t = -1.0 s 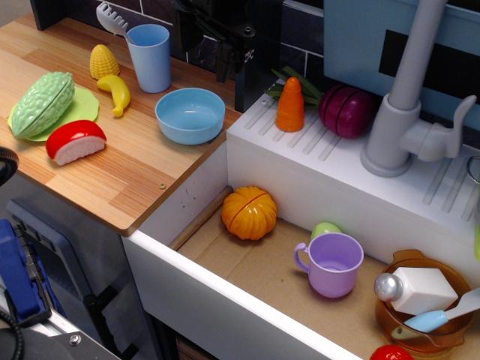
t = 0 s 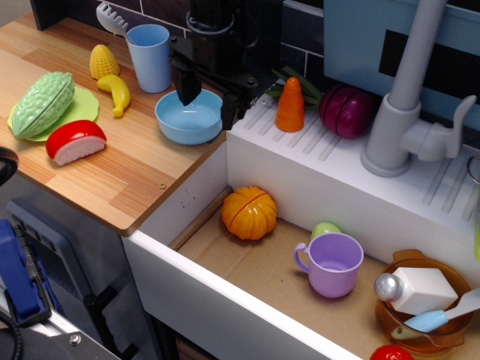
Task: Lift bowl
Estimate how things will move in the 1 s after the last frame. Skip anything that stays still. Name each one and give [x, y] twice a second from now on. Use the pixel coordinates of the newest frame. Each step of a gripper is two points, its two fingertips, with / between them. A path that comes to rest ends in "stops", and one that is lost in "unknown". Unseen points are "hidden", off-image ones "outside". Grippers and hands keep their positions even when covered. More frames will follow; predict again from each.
light blue bowl: [191, 116] [191, 116] [181, 121]
black robot gripper: [185, 105]/[226, 129] [188, 125]/[218, 143] [197, 133]/[209, 146]

